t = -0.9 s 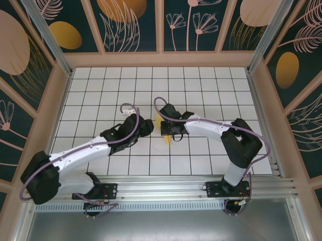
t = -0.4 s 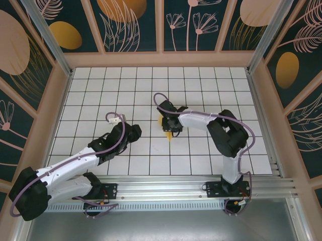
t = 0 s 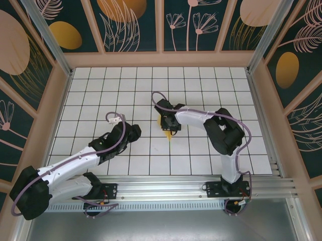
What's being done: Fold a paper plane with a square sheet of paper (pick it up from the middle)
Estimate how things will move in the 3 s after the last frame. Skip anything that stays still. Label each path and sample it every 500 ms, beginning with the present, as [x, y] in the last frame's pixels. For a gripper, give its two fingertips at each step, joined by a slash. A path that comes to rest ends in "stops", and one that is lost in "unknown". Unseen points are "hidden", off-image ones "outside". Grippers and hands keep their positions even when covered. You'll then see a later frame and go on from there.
robot's left gripper: [128, 131]/[137, 128] [128, 132]/[137, 128] [125, 130]/[134, 126] [100, 123]/[116, 114] [80, 122]/[96, 113] [80, 119]/[97, 113] [83, 113]/[101, 109]
robot's right gripper: [168, 128]/[171, 128] [167, 127]/[171, 127] [164, 117]/[173, 117] [211, 95]/[225, 101] [226, 111]/[239, 115] [219, 111]/[232, 113] [217, 109]/[234, 112]

